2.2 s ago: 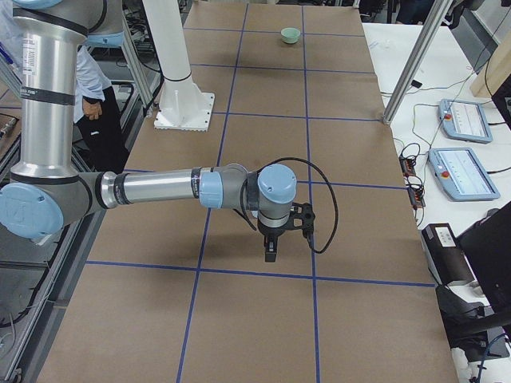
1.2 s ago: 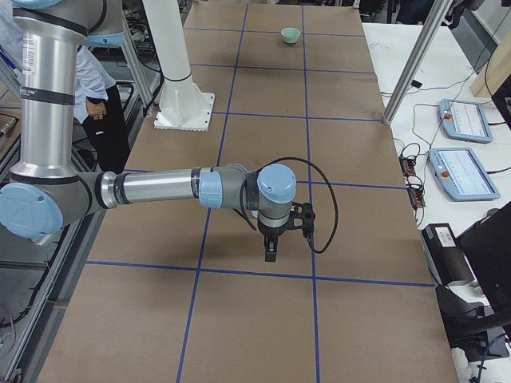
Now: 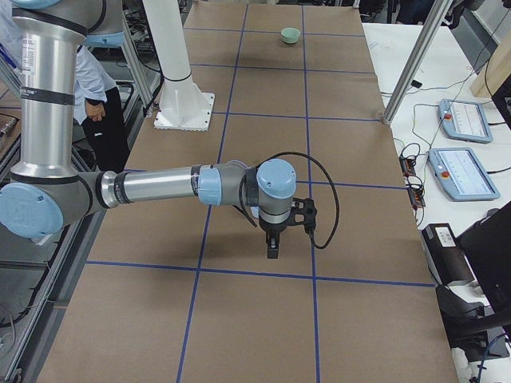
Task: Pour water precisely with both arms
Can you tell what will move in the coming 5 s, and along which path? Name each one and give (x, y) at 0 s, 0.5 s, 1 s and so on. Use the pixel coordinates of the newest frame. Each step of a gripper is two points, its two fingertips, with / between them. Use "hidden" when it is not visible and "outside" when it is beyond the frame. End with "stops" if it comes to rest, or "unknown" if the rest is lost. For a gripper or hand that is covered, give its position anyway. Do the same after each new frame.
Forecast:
light green bowl: (291, 35) (291, 35) (291, 35) (291, 36) (291, 37) (293, 40) (304, 49) (315, 59) (305, 88) (300, 99) (296, 111)
robot's left gripper: outside (299, 10)/(299, 15) (296, 19)/(296, 24) (294, 27)/(293, 32) (293, 32)/(293, 34) (294, 35)/(294, 35) (308, 32)/(308, 32) (313, 56)/(313, 57) (298, 94)/(298, 94) (293, 106)/(293, 106) (294, 100)/(297, 105)
robot's right gripper: (272, 225)/(272, 253) (272, 225)/(272, 253) (273, 224)/(273, 252) (273, 224)/(273, 252) (273, 224)/(273, 251) (276, 222)/(277, 250) (278, 222)/(278, 249) (277, 220)/(278, 248) (277, 222)/(278, 250) (280, 218)/(282, 246) (285, 215)/(286, 243)

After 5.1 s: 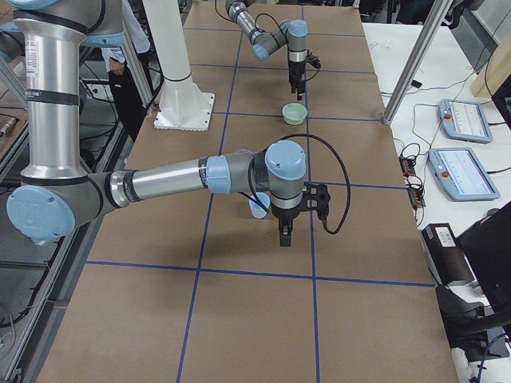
robot's left gripper: (295, 95)/(300, 101) (300, 62)/(306, 70) (299, 56)/(305, 64) stops
robot's right gripper: (286, 214)/(286, 241) (269, 195)/(269, 222) (267, 174)/(260, 192) (254, 174)/(243, 191) (251, 178)/(241, 195) (253, 189)/(245, 207) (252, 192)/(245, 210) (252, 193)/(246, 211) (253, 196)/(247, 213) stops

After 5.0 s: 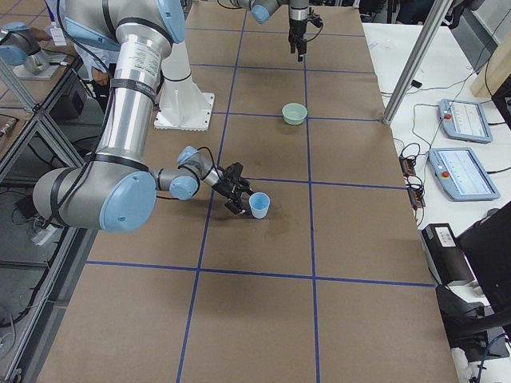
light blue cup: (259, 205) (259, 205) (259, 205) (259, 205) (259, 205) (259, 205) (260, 205) (265, 200) (274, 192) (283, 182) (293, 158)
robot's right gripper: (255, 198)/(250, 214) (258, 199)/(253, 216) (261, 201)/(256, 217) (261, 201)/(256, 217) (262, 201)/(257, 217) (263, 201)/(258, 217) (264, 202)/(259, 218) (267, 201)/(263, 214) (274, 197)/(271, 209) (287, 178)/(289, 191) (297, 150)/(303, 162)

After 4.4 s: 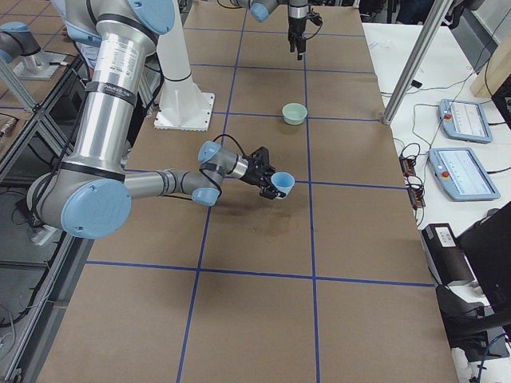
light blue cup: (282, 184) (292, 161) (301, 138) (304, 113) (301, 107) (297, 105) (292, 109) (286, 112) stops
robot's left gripper: (295, 53)/(301, 61) (295, 52)/(301, 60) (295, 46)/(298, 54) (298, 40)/(300, 48) (299, 39)/(301, 47) stops
robot's right gripper: (285, 181)/(286, 195) (296, 153)/(302, 165) (297, 137)/(305, 148) (300, 112)/(309, 121) (296, 103)/(307, 111) (291, 106)/(301, 112) (284, 111)/(295, 117) stops

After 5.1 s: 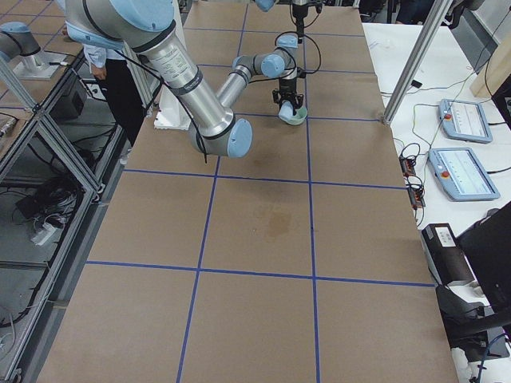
light blue cup: (287, 111) (287, 110) (288, 108) (289, 109) (290, 112) (294, 110) (303, 101) (314, 115) (327, 147) (321, 168) (305, 183)
robot's right gripper: (281, 112)/(293, 116) (282, 112)/(294, 115) (282, 112)/(295, 114) (283, 113)/(296, 115) (284, 112)/(297, 114) (284, 112)/(297, 115) (294, 99)/(304, 105) (315, 107)/(321, 117) (333, 143)/(332, 157) (323, 177)/(319, 190) (300, 188)/(295, 200)

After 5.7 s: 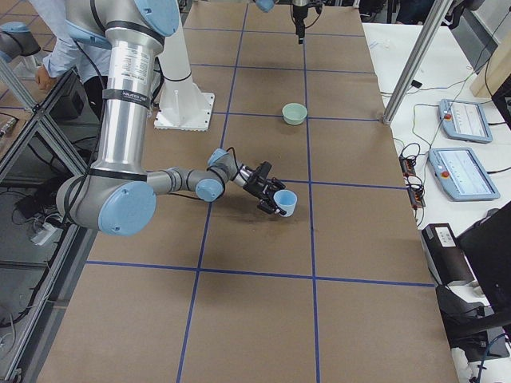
light blue cup: (285, 203) (283, 208) (281, 212) stops
robot's right gripper: (291, 202)/(286, 214) (289, 209)/(284, 222) (288, 211)/(282, 224) (287, 212)/(282, 224) (286, 212)/(281, 224) (286, 212)/(280, 225) (285, 209)/(278, 226) (285, 208)/(278, 225) (282, 207)/(275, 224) (276, 199)/(270, 217) (272, 185)/(266, 203)

